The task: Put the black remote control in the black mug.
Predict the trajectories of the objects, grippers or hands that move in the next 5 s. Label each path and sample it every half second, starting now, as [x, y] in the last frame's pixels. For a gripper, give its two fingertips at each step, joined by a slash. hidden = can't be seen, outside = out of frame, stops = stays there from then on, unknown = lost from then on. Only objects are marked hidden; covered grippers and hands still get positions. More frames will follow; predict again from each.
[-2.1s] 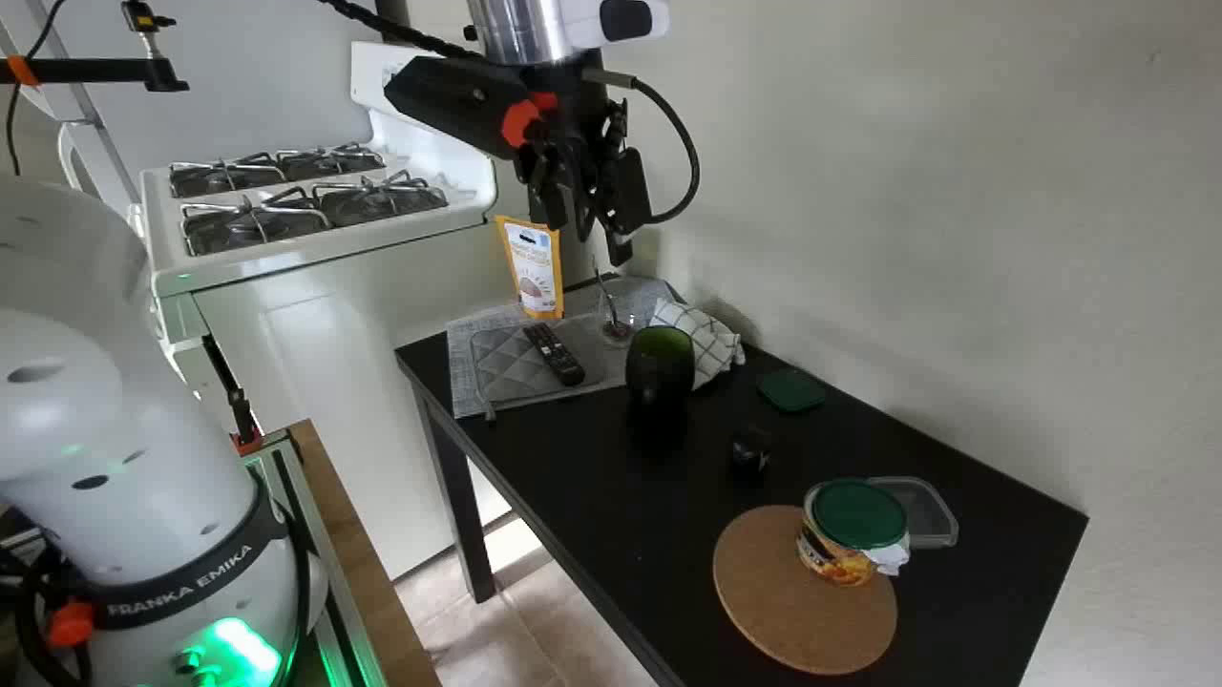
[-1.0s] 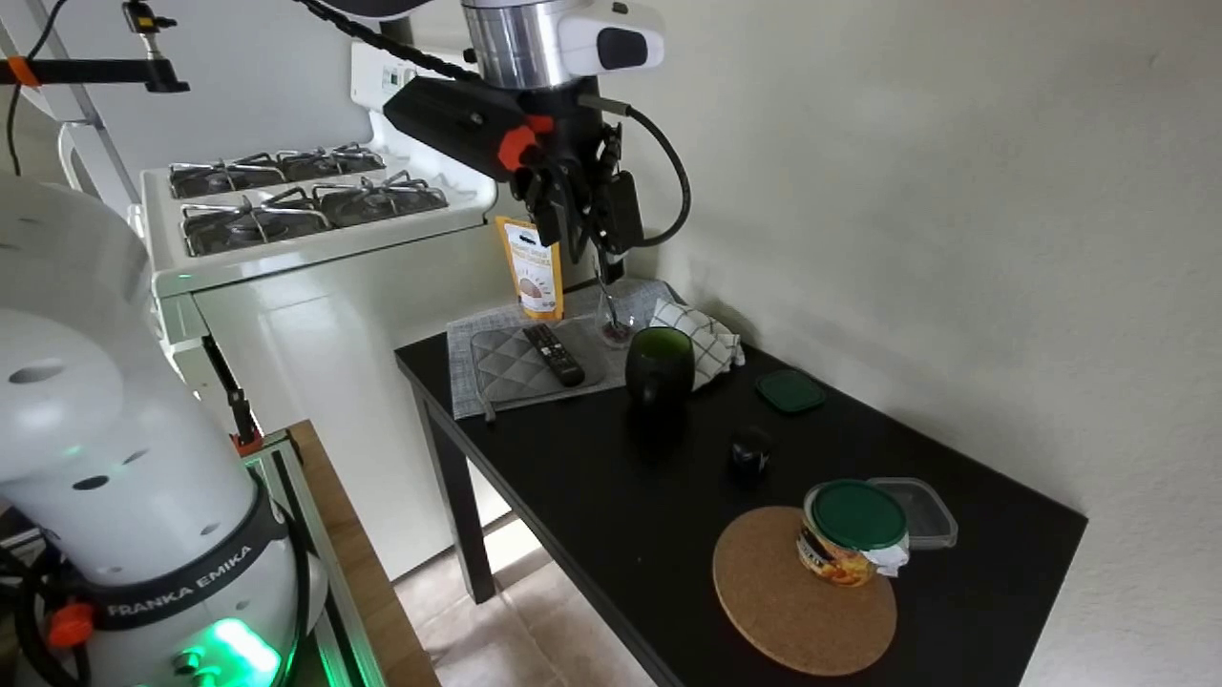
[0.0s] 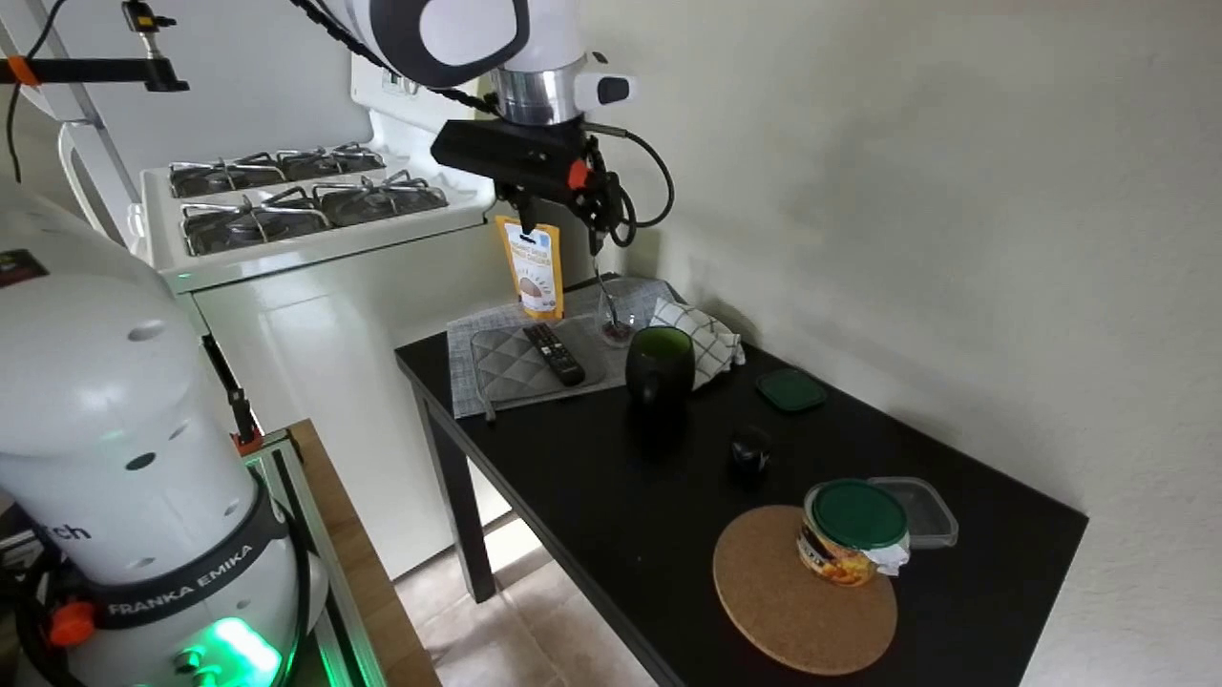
black remote control: [554, 353] [554, 353] [554, 353] [554, 353] [554, 353] [554, 353] [551, 352] [547, 351] [532, 344] [514, 334] [538, 306]
gripper: [596, 251]/[534, 233] [564, 295]/[505, 276] [557, 315]/[497, 304] [593, 342]/[537, 345] [580, 333]/[529, 338] [577, 353]/[528, 356] [565, 360]/[539, 362] [563, 358]/[536, 361] [526, 351]/[497, 353] [522, 359]/[485, 355] [546, 314]/[507, 309]

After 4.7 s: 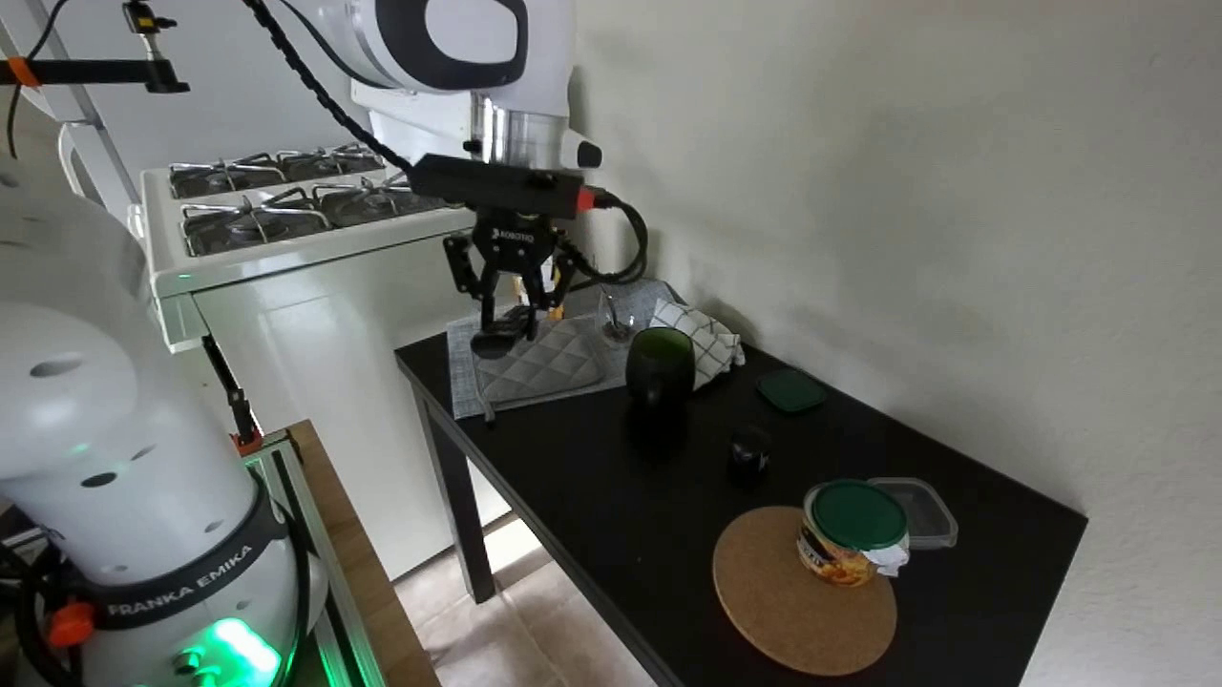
black remote control: [506, 330] [567, 285] [636, 258] [616, 245] [623, 236] [658, 262] [687, 280] [680, 264] [678, 275] stops
gripper: [529, 341]/[490, 335] [581, 293]/[544, 290] [656, 260]/[624, 257] [626, 255]/[600, 250] [629, 247]/[604, 241] [666, 282]/[641, 277] [693, 290]/[670, 286] [683, 275]/[661, 269] [679, 287]/[657, 277] [680, 303]/[659, 292] [674, 298]/[653, 288]

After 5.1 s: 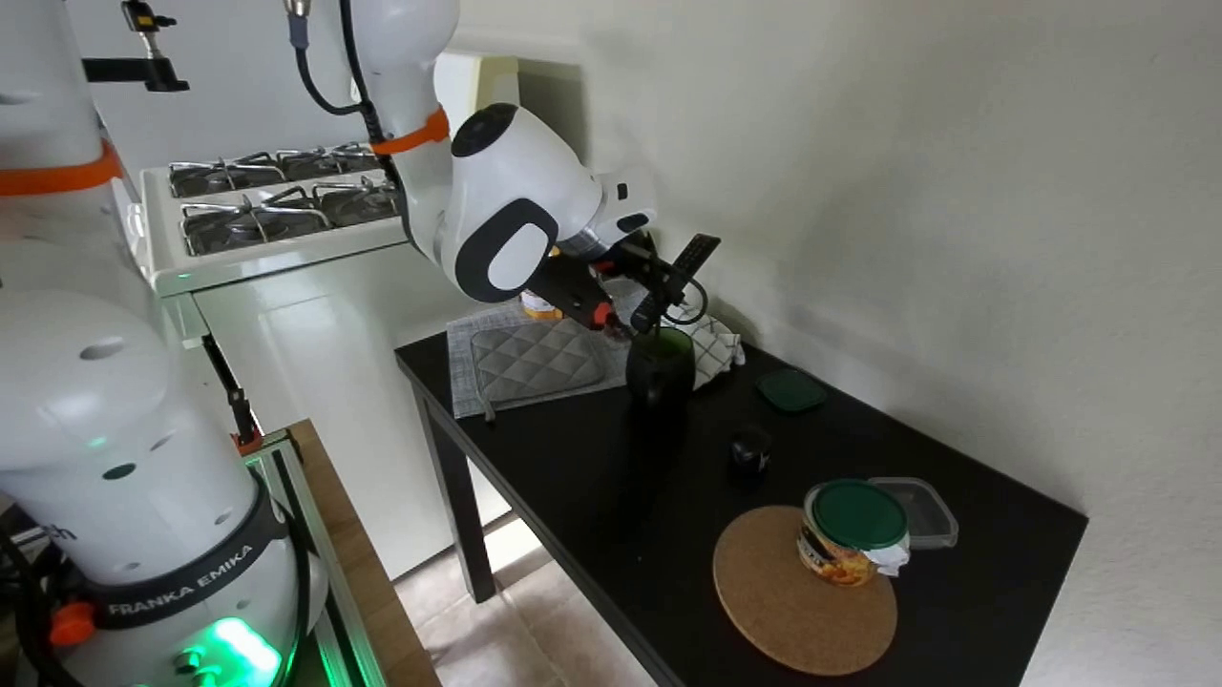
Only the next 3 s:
black remote control: [674, 282] [688, 295] [693, 306] [685, 312] [674, 324] [667, 338] [668, 340]
gripper: [676, 298]/[654, 288] [694, 306]/[673, 295] [697, 327]/[677, 316] [687, 324]/[666, 313] [680, 332]/[659, 321] [684, 338]/[646, 318] [692, 298]/[648, 279]

